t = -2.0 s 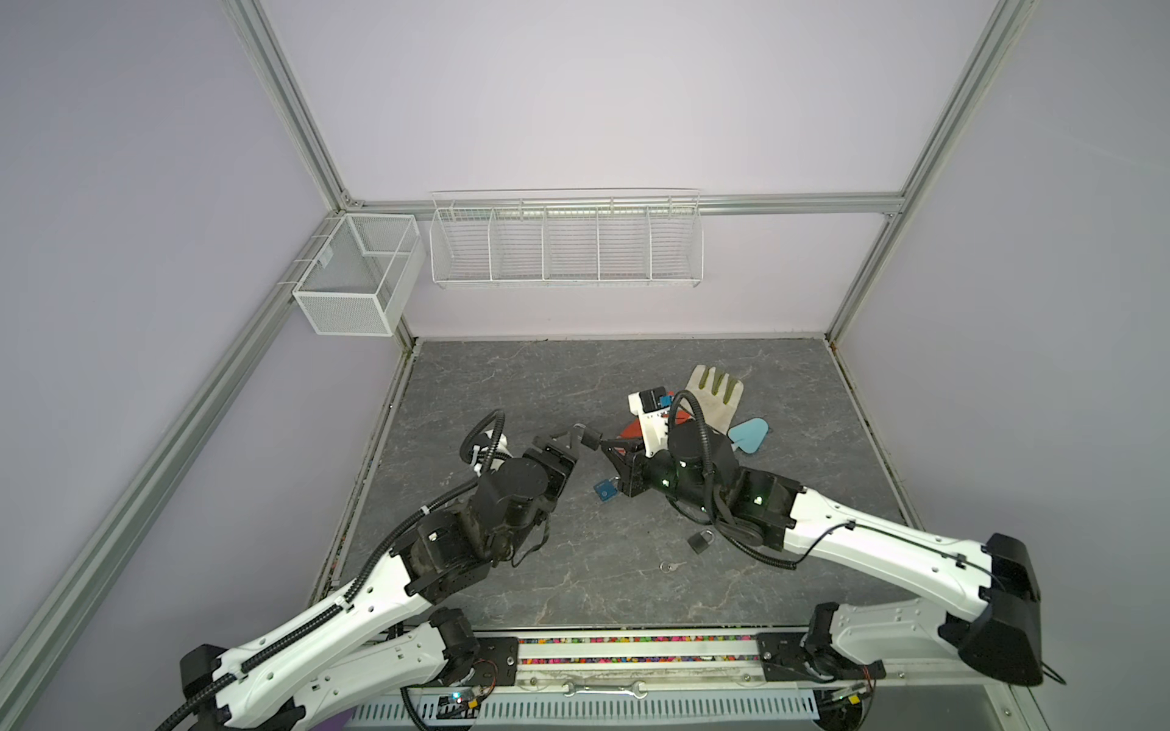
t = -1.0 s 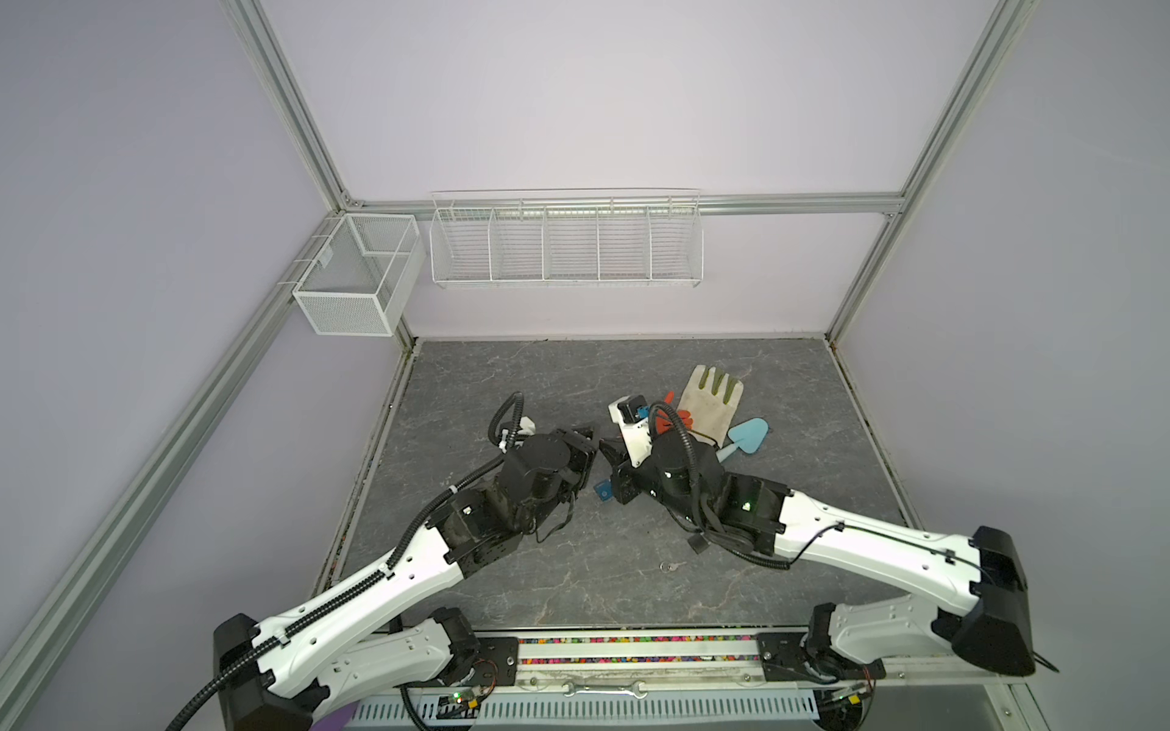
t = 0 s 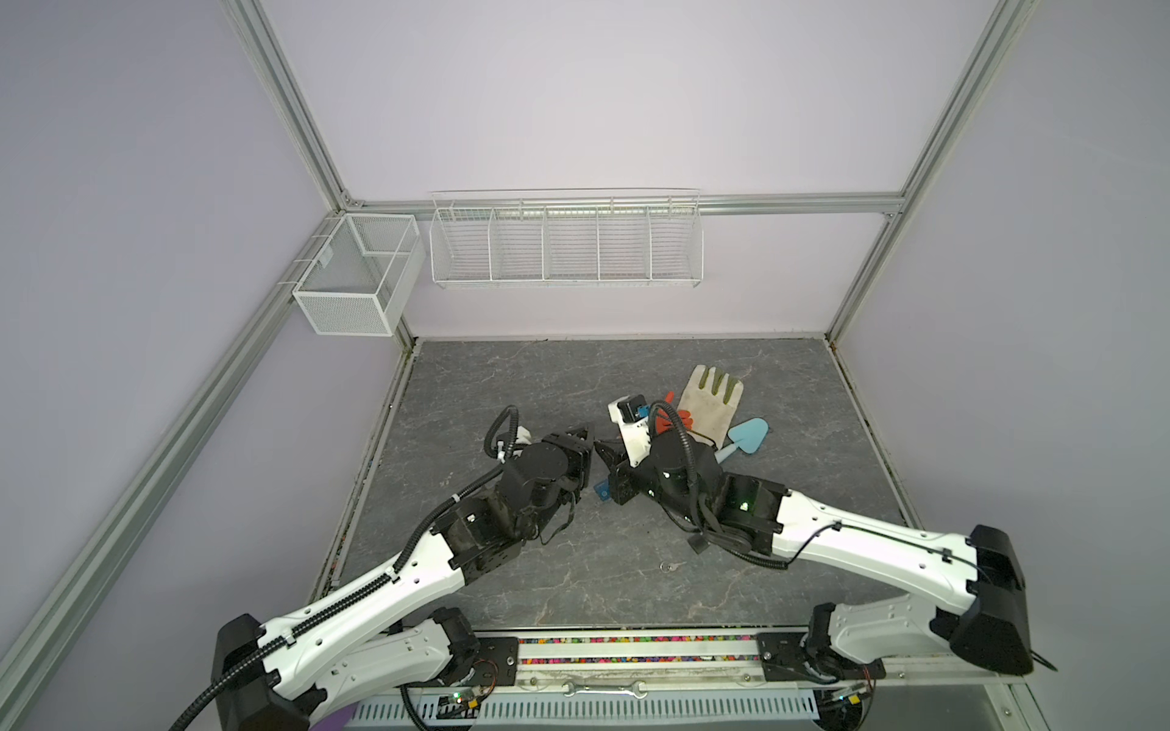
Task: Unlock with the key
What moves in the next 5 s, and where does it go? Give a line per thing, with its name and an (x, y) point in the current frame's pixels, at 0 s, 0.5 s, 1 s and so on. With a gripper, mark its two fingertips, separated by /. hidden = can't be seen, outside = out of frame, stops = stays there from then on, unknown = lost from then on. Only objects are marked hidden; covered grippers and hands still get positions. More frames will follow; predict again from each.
small black padlock: (585, 437) (585, 437) (581, 435) (578, 434) (580, 435) hidden hidden hidden (618, 470) (618, 470) (600, 464)
left gripper: (580, 433)/(590, 440) (580, 431)/(590, 440) (576, 429)/(587, 439) (573, 429)/(584, 437) (575, 431)/(586, 440) (594, 451)/(604, 460) (611, 469)/(620, 479) (614, 466)/(623, 475) (614, 468)/(623, 477) (612, 468)/(621, 477) (586, 468)/(596, 474)
right gripper: (596, 440)/(592, 446) (596, 440)/(592, 446) (592, 439)/(590, 444) (591, 437)/(589, 443) (593, 439)/(593, 445) (602, 440)/(612, 460) (610, 440)/(628, 473) (605, 435)/(622, 470) (617, 440)/(634, 474) (636, 453)/(653, 488) (644, 458)/(662, 493)

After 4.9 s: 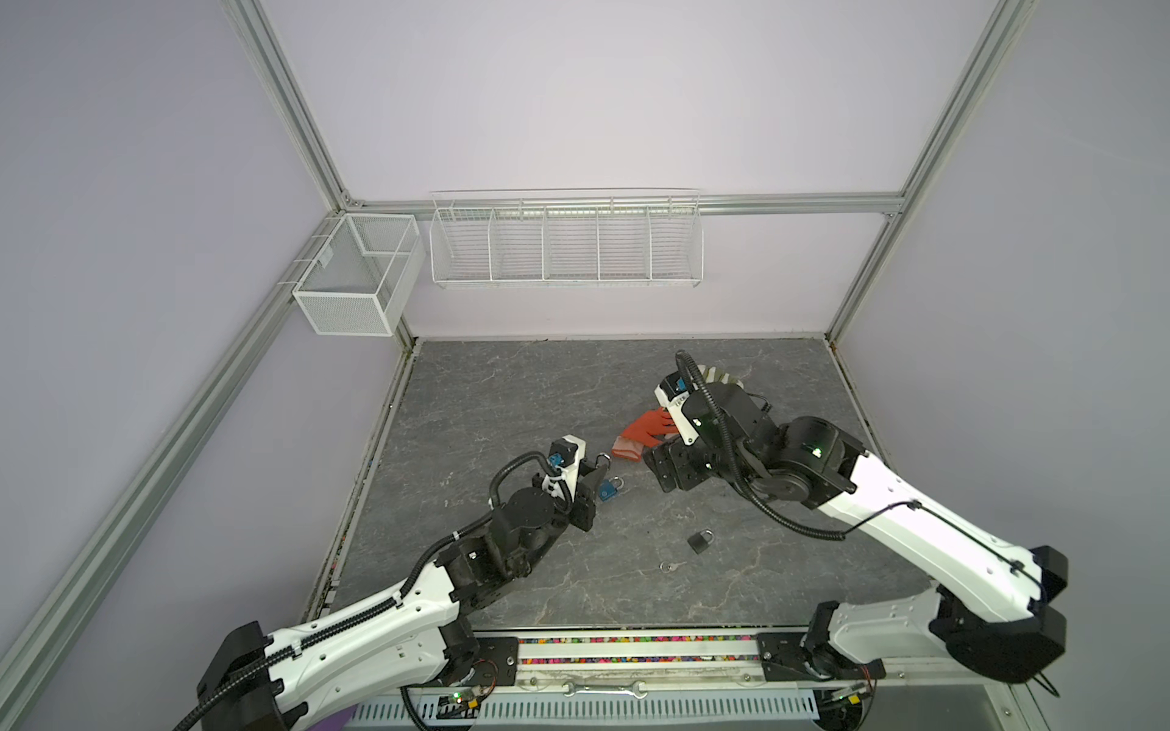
small black padlock: (600, 464) hidden hidden hidden hidden hidden (541, 455) hidden hidden hidden (541, 455)
left gripper: (594, 466)/(603, 473) (554, 475)/(567, 475) (539, 470)/(553, 467) (531, 467)/(547, 463) (530, 466)/(547, 462) (533, 462)/(550, 457) (551, 454)/(560, 457) (570, 453)/(569, 466) (573, 460)/(572, 474) stops
right gripper: (643, 455)/(664, 490) (647, 470)/(656, 504) (650, 468)/(658, 502) (651, 468)/(658, 501) (648, 469)/(657, 502) (654, 473)/(660, 506) (653, 499)/(656, 531) (643, 531)/(645, 560) (638, 542)/(639, 566) (633, 552)/(633, 571) (643, 548)/(642, 565)

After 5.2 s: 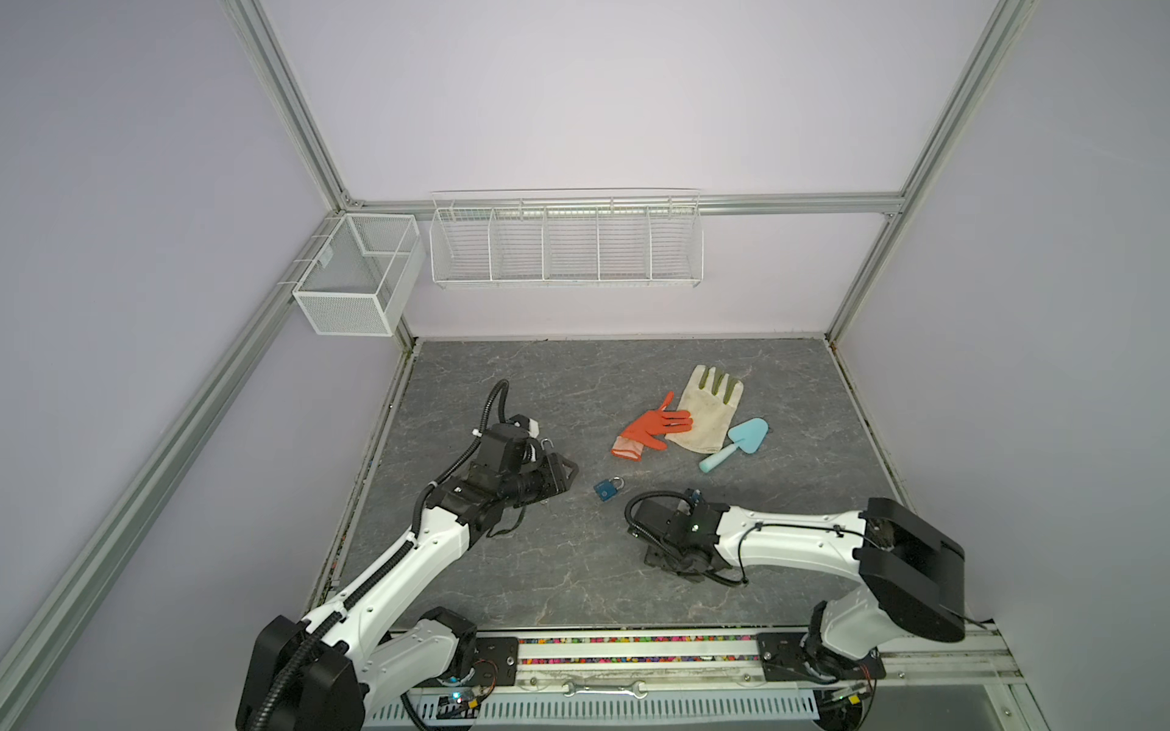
left gripper: (576, 464)/(574, 479) (580, 464)/(576, 479) (581, 464)/(578, 479) (585, 468)/(581, 481) (585, 468)/(582, 481) (587, 470)/(584, 482) (590, 470)/(586, 483) (600, 474)/(598, 487) (611, 470)/(607, 491) (602, 451)/(599, 483) (592, 436)/(596, 474)
right gripper: (647, 546)/(645, 563) (654, 548)/(653, 561) (649, 539)/(647, 552) (649, 541)/(649, 552) (649, 543)/(649, 552) (649, 545)/(649, 552) (646, 545)/(647, 553) (649, 536)/(651, 543) (647, 500)/(648, 507) (624, 473)/(624, 479) (599, 463)/(599, 468)

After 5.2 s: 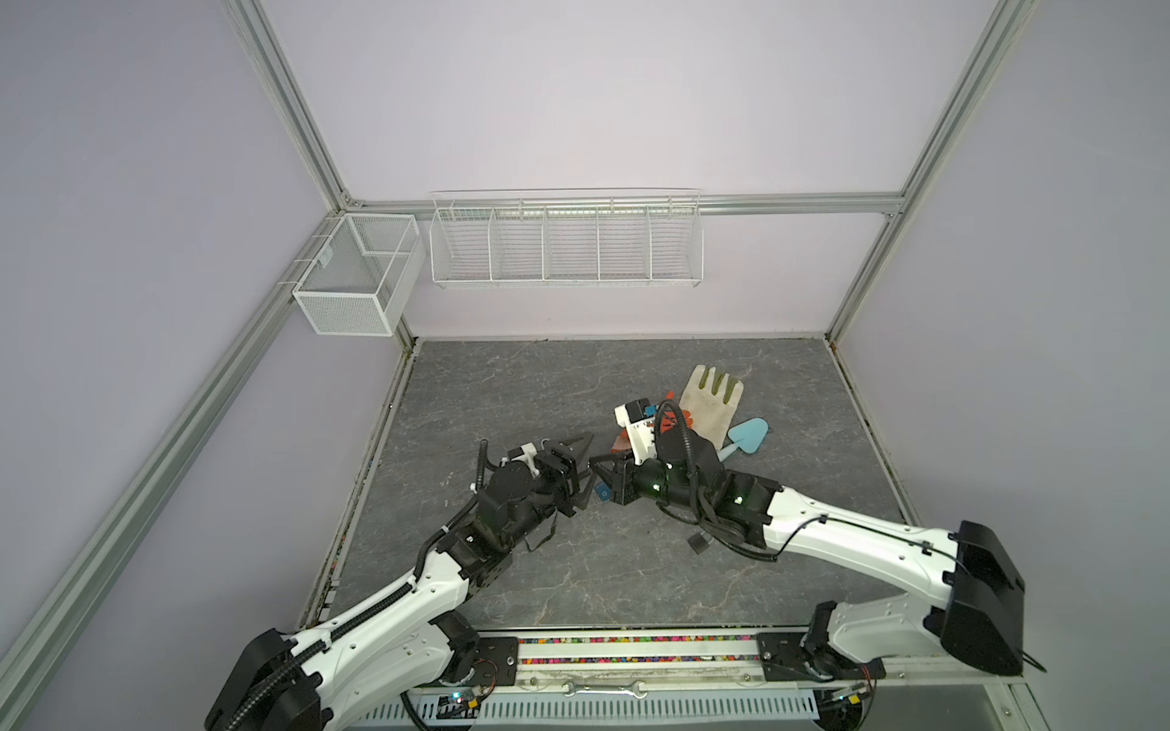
small silver key: hidden hidden (583, 464) (584, 465) (592, 457) (611, 454) (630, 451) (639, 450) (638, 450) (643, 450) (674, 463)
left gripper: (592, 435)/(594, 475) (585, 437)/(588, 473) (580, 445)/(584, 469) (577, 453)/(580, 465) (578, 442)/(581, 455) (607, 436)/(604, 454) (637, 429)/(628, 454) (652, 426)/(639, 453) (652, 424)/(638, 453) (649, 421)/(640, 452) (654, 436)/(648, 466)
right gripper: (590, 459)/(590, 464) (588, 460)/(588, 465) (588, 462)/(588, 467) (590, 463)/(590, 469) (601, 461)/(601, 466) (618, 456)/(618, 462) (635, 452)/(635, 457) (643, 450)/(643, 455) (642, 450)/(642, 455) (646, 453)/(646, 459) (676, 471)/(676, 477)

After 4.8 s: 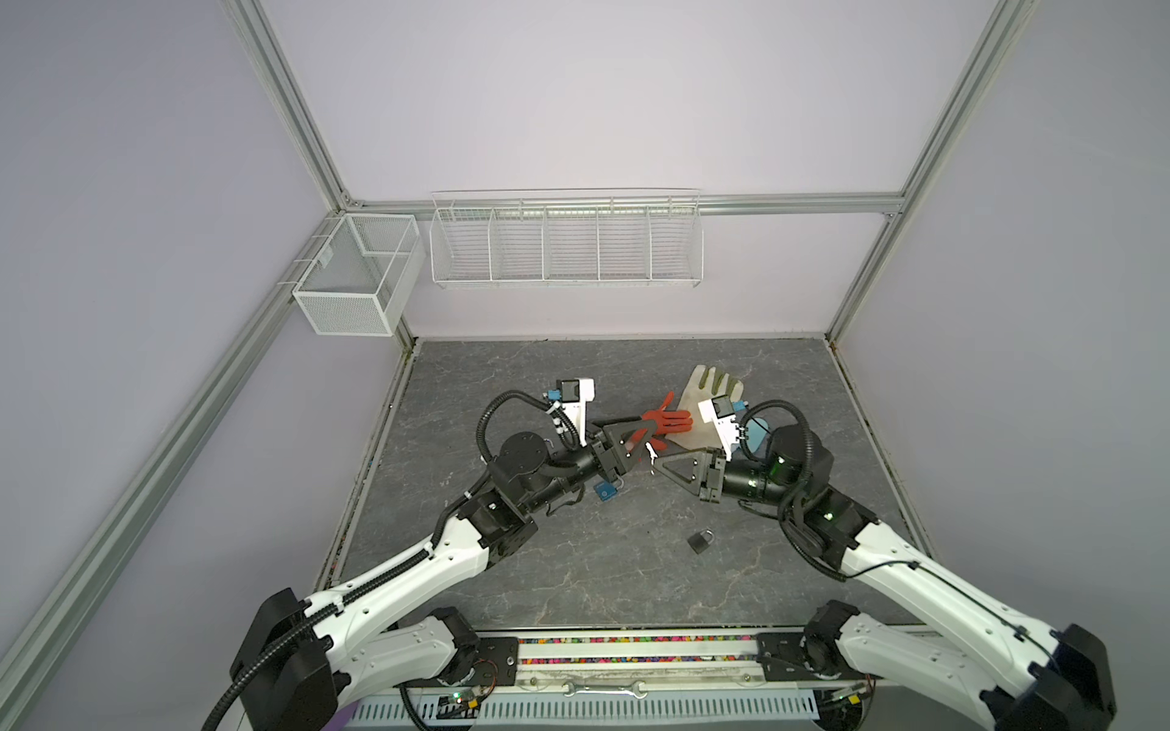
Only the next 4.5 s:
small silver key: (651, 451) (707, 481) (764, 514) (782, 515) (786, 514) (784, 512) (786, 512) (788, 512) (782, 511) (766, 506)
left gripper: (643, 418)/(643, 450) (669, 462)/(654, 490) (720, 528)/(704, 552) (733, 543)/(717, 565) (726, 552)/(711, 572) (731, 554)/(717, 572) (735, 552)/(722, 567) (732, 552)/(721, 564) (720, 543)/(710, 552) (687, 510)/(678, 517)
right gripper: (653, 459)/(653, 464) (711, 490)/(711, 495) (768, 519)/(768, 524) (784, 523)/(784, 528) (788, 521)/(788, 528) (786, 521)/(786, 526) (788, 521)/(788, 526) (789, 521)/(789, 528) (784, 519)/(784, 527) (770, 514)/(770, 521)

